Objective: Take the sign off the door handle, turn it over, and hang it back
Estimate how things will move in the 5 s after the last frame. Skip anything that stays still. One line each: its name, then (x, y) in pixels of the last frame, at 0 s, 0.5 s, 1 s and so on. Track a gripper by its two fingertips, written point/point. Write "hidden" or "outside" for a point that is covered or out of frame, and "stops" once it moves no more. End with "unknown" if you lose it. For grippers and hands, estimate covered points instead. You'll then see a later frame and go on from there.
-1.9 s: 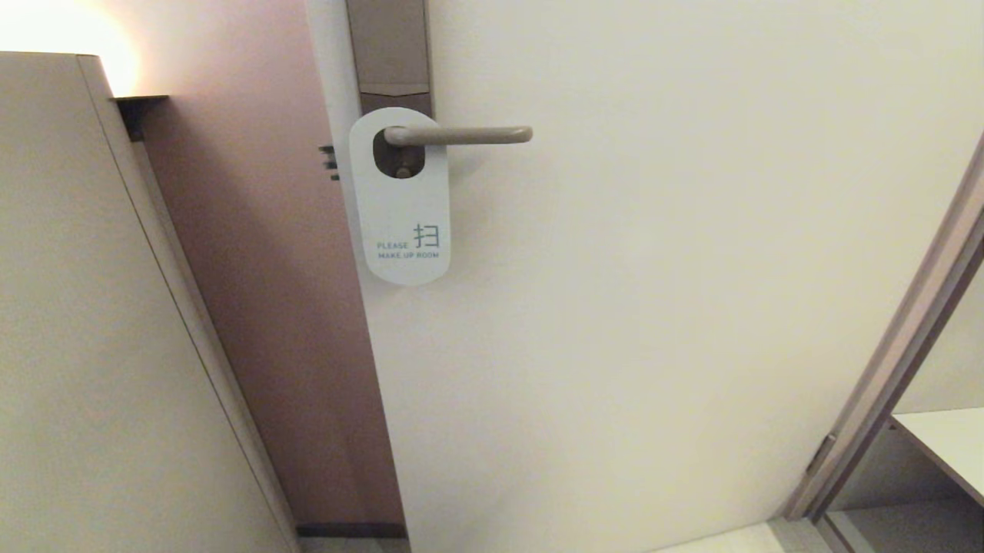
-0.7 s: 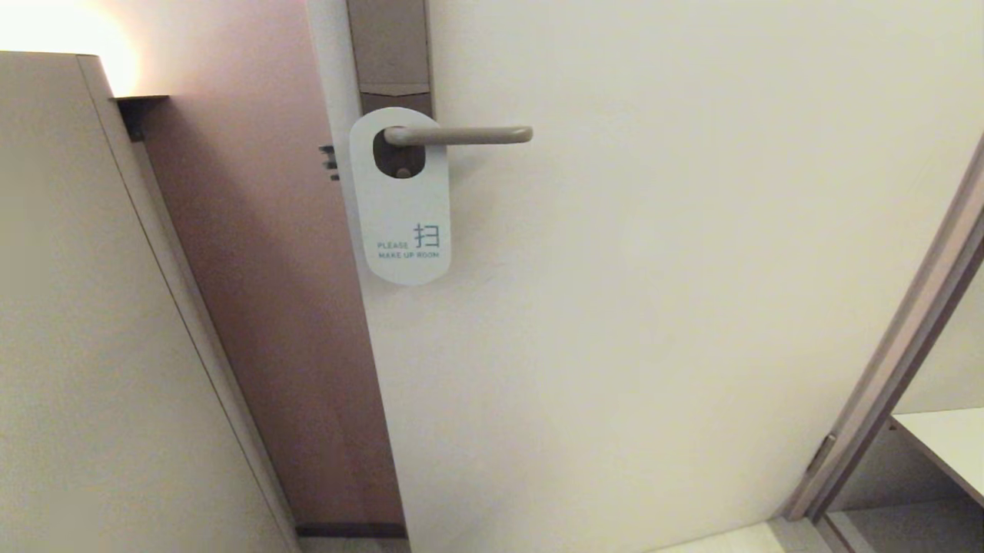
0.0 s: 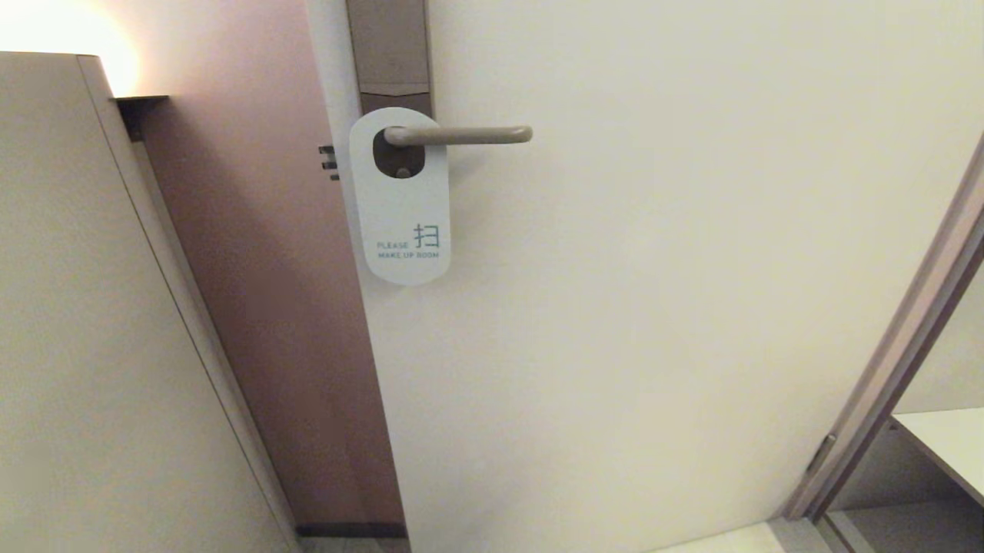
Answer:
robot's left gripper: outside (72, 260)/(74, 260) (213, 236)/(214, 236) (293, 238)/(294, 238) (324, 251)/(325, 252) (314, 250)/(341, 255) (325, 244)/(359, 251) (334, 244)/(365, 256) (337, 227)/(369, 237) (344, 226)/(375, 237) (356, 233)/(387, 245)

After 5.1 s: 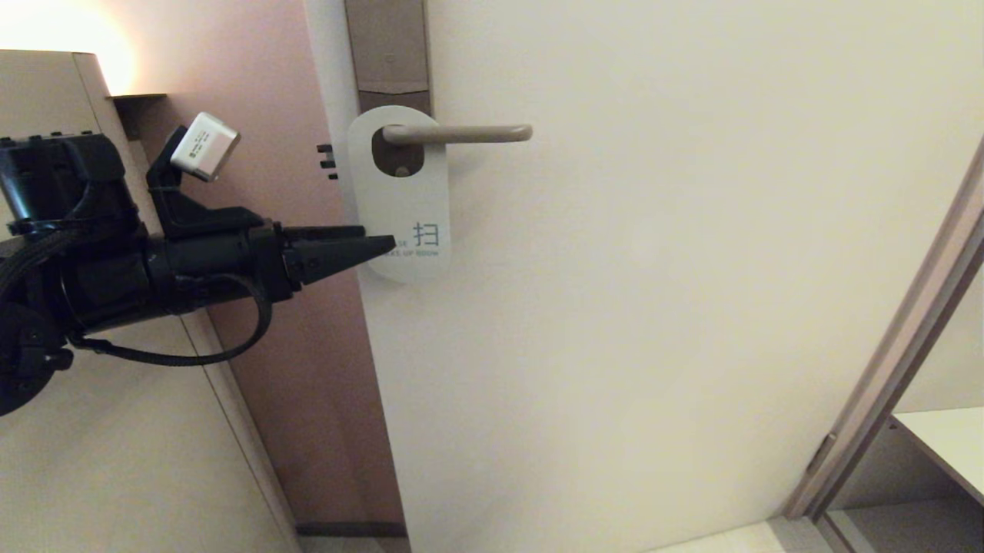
robot's left gripper: (359, 236)/(390, 248) (359, 222)/(391, 235) (354, 221)/(387, 233) (344, 216)/(376, 227) (355, 220)/(387, 231) (375, 221)/(407, 233) (395, 217)/(427, 230) (411, 212)/(440, 225) stops

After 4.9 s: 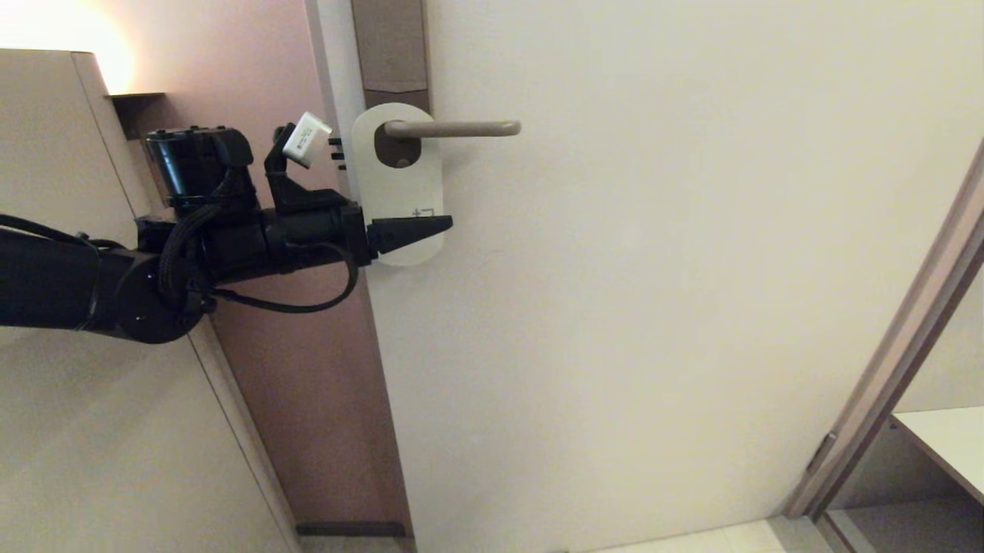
robot's left gripper: (418, 215)/(448, 226) (418, 211)/(447, 222) (423, 202)/(452, 211) (430, 201)/(446, 206) (433, 196)/(434, 196) (426, 195)/(427, 195) (423, 197)/(424, 197) (416, 192)/(417, 193) (421, 181)/(422, 181) stops

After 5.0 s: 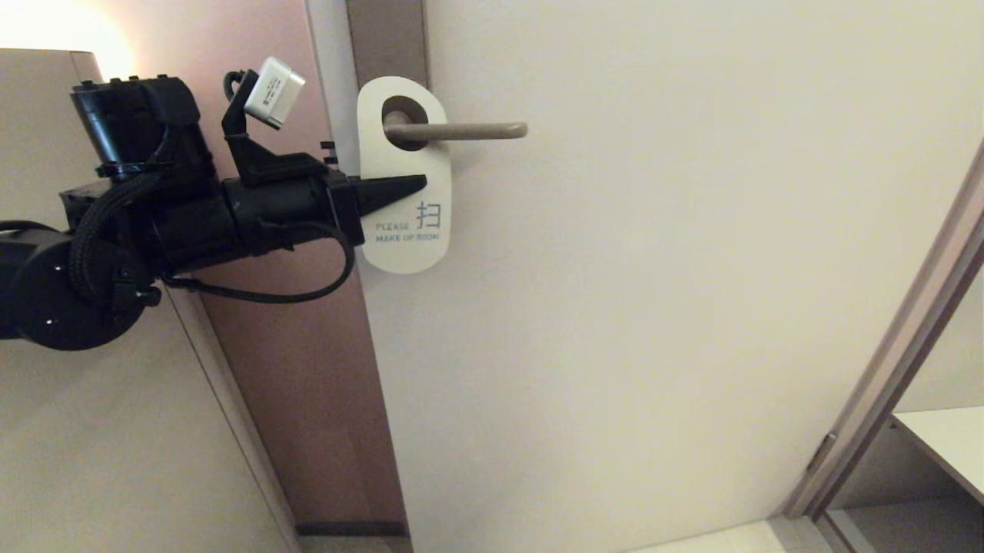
white door hanger sign: (404, 175) (412, 176) (420, 178) (436, 174) (457, 167) (470, 169) (484, 170) (491, 164) (501, 161) (515, 163) (530, 165)
robot's left gripper: (423, 186)/(424, 187) (425, 188)/(426, 188) (431, 187)/(433, 188) (439, 189)/(441, 190) (463, 181)/(465, 182) (480, 182)/(482, 183) (486, 187)/(488, 187) (499, 180)/(501, 181) (511, 185)/(513, 186) (520, 190)/(522, 190) (538, 194)/(540, 195)

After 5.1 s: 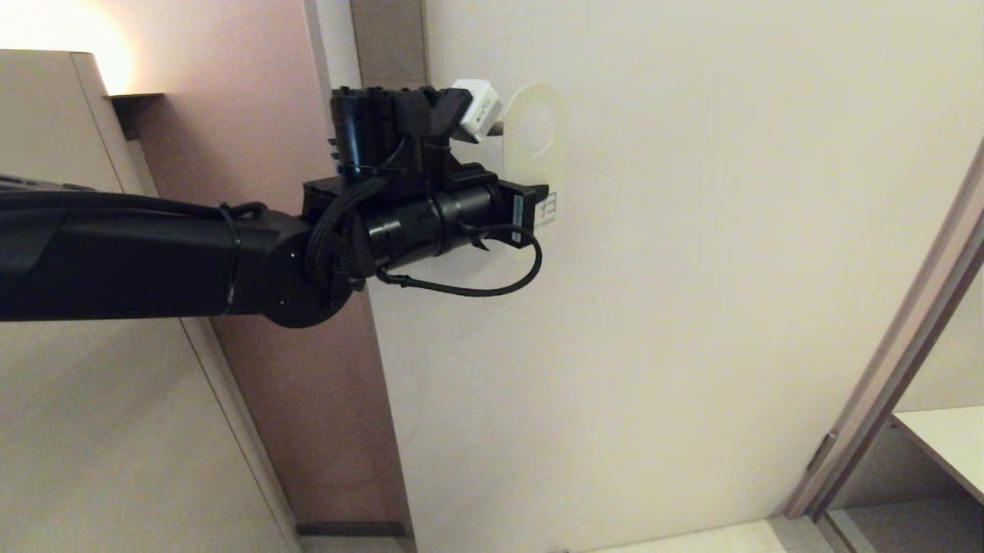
white door hanger sign: (534, 166) (542, 175) (551, 183) (542, 183) (547, 225) (584, 267) (609, 281) (621, 284) (627, 287) (636, 291) (643, 296)
robot's left gripper: (541, 193)/(543, 194) (559, 192)/(561, 193) (570, 218)/(572, 219) (564, 228)/(566, 229) (562, 264)/(564, 266) (599, 299)/(600, 301) (637, 307)/(639, 308) (636, 310)/(637, 311) (643, 313)/(644, 314) (653, 319)/(655, 320) (659, 325)/(661, 326)
robot's right gripper: outside outside outside outside outside outside outside outside (874, 487)/(875, 486) (777, 415)/(777, 414) (744, 409)/(747, 399)

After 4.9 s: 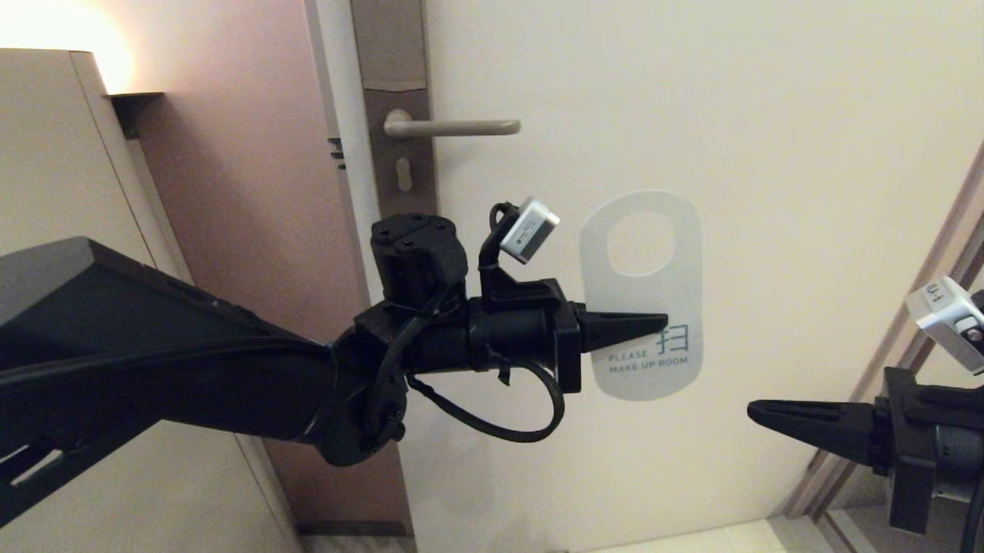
white door hanger sign: (643, 295) (646, 302) (651, 309) (656, 305) (671, 308) (685, 311) (697, 315) (709, 318) (717, 322) stops
robot's left gripper: (658, 324)/(659, 325) (659, 328)/(661, 330) (666, 338)/(668, 340) (674, 328)/(675, 330) (684, 332)/(686, 333) (708, 329)/(710, 331) (728, 325)/(729, 327) (728, 337)/(730, 338) (731, 348)/(733, 349) (734, 351)/(736, 352) (718, 348)/(753, 374)
robot's right gripper: (750, 404)/(750, 403) (731, 427)/(745, 390) (721, 437)/(743, 381) (699, 421)/(721, 356) (680, 424)/(700, 352) (677, 421)/(696, 342) (683, 427)/(699, 344) (690, 419)/(699, 365) (700, 396)/(700, 393) (702, 396)/(702, 393) (703, 403)/(703, 401)

